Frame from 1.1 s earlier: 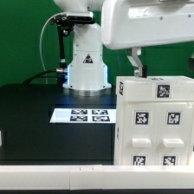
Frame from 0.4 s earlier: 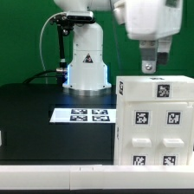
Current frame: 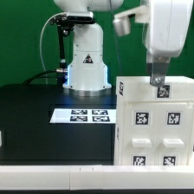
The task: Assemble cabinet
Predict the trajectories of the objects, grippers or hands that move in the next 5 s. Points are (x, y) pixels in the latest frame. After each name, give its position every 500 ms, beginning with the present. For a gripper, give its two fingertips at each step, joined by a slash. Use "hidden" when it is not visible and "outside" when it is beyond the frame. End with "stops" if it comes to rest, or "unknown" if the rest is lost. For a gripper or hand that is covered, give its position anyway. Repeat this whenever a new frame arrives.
robot gripper: (157, 87)/(152, 75) (150, 99)/(152, 85) (143, 95)/(157, 84) (139, 91)/(172, 86) (137, 89)/(179, 88) (141, 87)/(176, 92) (154, 85)/(173, 95) (164, 85)/(175, 94) (165, 73)/(179, 77) (166, 61)/(183, 61) (167, 52)/(186, 47)

